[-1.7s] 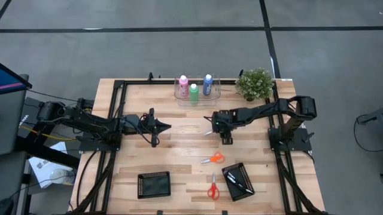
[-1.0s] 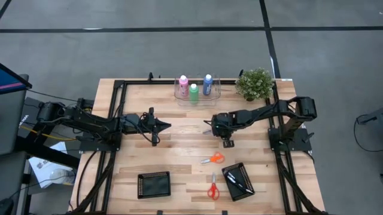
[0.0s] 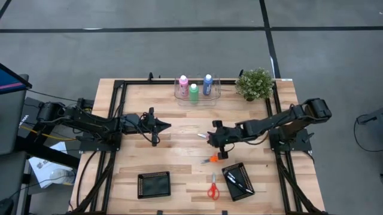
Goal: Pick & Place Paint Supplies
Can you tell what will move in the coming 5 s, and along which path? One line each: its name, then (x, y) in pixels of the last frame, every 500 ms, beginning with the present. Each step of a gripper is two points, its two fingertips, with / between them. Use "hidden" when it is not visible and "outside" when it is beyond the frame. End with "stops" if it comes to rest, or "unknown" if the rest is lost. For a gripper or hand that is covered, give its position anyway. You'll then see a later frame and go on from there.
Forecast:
pink scissors: (208, 139) (206, 139) (205, 139) (206, 139) (208, 139) (210, 139) (211, 139) (209, 140) (208, 141) (207, 144) (206, 147)
robot's right gripper: (207, 142)/(207, 141) (214, 140)/(214, 136) (212, 144)/(211, 137) (214, 141)/(214, 141) (217, 139)/(217, 139) (218, 142)/(218, 139) (218, 143)/(217, 139) (216, 141)/(216, 141) (213, 142)/(213, 142) (208, 146)/(208, 146) (208, 152)/(205, 145)

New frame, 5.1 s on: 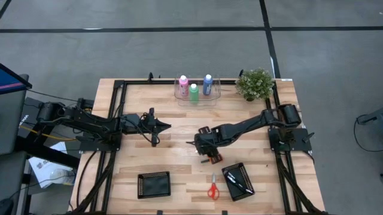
pink scissors: (206, 148) hidden hidden hidden hidden (208, 147) (210, 146) (212, 146) (216, 144) (226, 132) (225, 129)
robot's left gripper: (171, 126)/(171, 126) (171, 126)/(171, 126) (171, 126)/(171, 126) (171, 126)/(171, 126) (172, 129)/(172, 129) (195, 143)/(195, 143) (205, 142)/(205, 149) (206, 140)/(206, 146) (205, 145)/(205, 146) (203, 143)/(203, 143) (209, 157)/(208, 161)
robot's right gripper: (206, 152)/(203, 144) (208, 149)/(207, 147) (207, 148)/(207, 148) (207, 144)/(207, 144) (201, 147)/(201, 147) (193, 151)/(193, 151) (216, 147)/(216, 147) (221, 155)/(221, 155) stops

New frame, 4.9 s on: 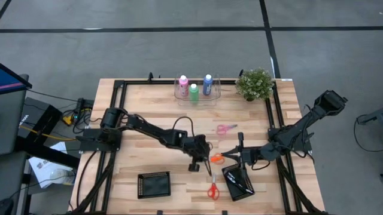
orange scissors: (214, 159) (214, 159) (214, 159) (214, 159) (200, 152) (181, 156) (159, 182) (162, 187) (160, 185) stops
robot's left gripper: (208, 157)/(208, 159) (212, 159)/(211, 167) (211, 157)/(211, 161) (208, 159)/(208, 161) (198, 151)/(198, 153) (182, 153)/(182, 155) (157, 180)/(156, 182) (159, 186)/(158, 189) (160, 183)/(157, 192) (170, 160)/(169, 170) (178, 130)/(177, 139)
robot's right gripper: (221, 155)/(221, 155) (221, 153)/(221, 153) (221, 154)/(221, 154) (222, 155)/(222, 155) (222, 155)/(222, 155) (219, 163)/(219, 163) (214, 154)/(214, 154) (214, 154)/(214, 154) (214, 154)/(214, 154) (209, 142)/(210, 136) (215, 129)/(217, 121)

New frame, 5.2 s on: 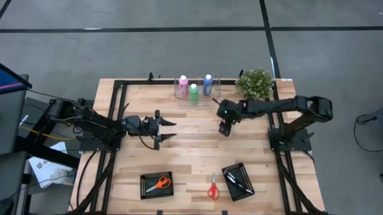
pink scissors: (225, 126) (224, 126) (223, 127) (223, 127) (209, 137) (200, 147) (192, 156) (185, 165) (184, 169) (185, 170) (182, 166)
robot's left gripper: (176, 125)/(176, 134) (176, 126)/(176, 134) (176, 126)/(176, 134) (176, 126)/(176, 135) (176, 126)/(176, 135) (174, 136)/(173, 145) (171, 148)/(166, 157) (181, 155)/(176, 164) (182, 159)/(176, 167) (180, 163)/(174, 170) (184, 160)/(178, 167)
robot's right gripper: (219, 125)/(222, 119) (221, 126)/(224, 121) (220, 127)/(222, 124) (219, 129)/(219, 129) (211, 137)/(211, 137) (190, 157)/(190, 157) (188, 171)/(188, 171) (186, 173)/(186, 173) (186, 172)/(186, 172) (186, 173)/(186, 173) (184, 169)/(184, 169)

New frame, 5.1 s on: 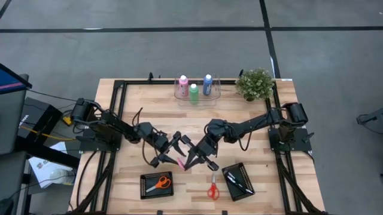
pink scissors: (182, 165) (179, 162) (180, 164) (178, 171) (165, 175) (157, 180) stops
robot's left gripper: (185, 158)/(179, 165) (184, 162)/(178, 168) (187, 161)/(182, 167) (175, 140)/(172, 147) (162, 129)/(160, 137) (161, 127)/(160, 135) (161, 127)/(160, 135) (165, 132)/(163, 139) (174, 139)/(172, 147) (175, 140)/(173, 147) (187, 156)/(185, 163)
robot's right gripper: (184, 169)/(184, 169) (182, 167)/(182, 167) (182, 169)/(182, 169) (180, 175)/(180, 175) (162, 180)/(162, 180) (159, 183)/(159, 183) (162, 183)/(158, 178) (186, 187)/(182, 180) (175, 191)/(171, 185) (186, 171)/(183, 166) (213, 149)/(213, 144)

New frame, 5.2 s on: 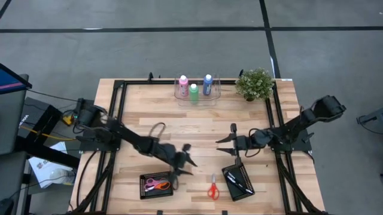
red scissors: (214, 188) (214, 188) (214, 188) (214, 188) (213, 185) (210, 167) (197, 150) (193, 146) stops
robot's left gripper: (196, 166)/(193, 173) (212, 179)/(208, 186) (214, 184)/(213, 186) (213, 186)/(213, 186) (215, 189)/(215, 189) (209, 169)/(209, 169) (205, 149)/(205, 149) (189, 140)/(189, 142) (188, 139)/(186, 148) (191, 141)/(190, 147) (191, 146)/(190, 152)
robot's right gripper: (216, 149)/(216, 143) (216, 148)/(215, 143) (216, 147)/(215, 141) (215, 145)/(215, 140) (215, 143)/(215, 138) (215, 145)/(215, 140) (215, 146)/(215, 141) (211, 143)/(211, 138) (205, 144)/(206, 136) (206, 144)/(207, 139) (206, 145)/(207, 141)

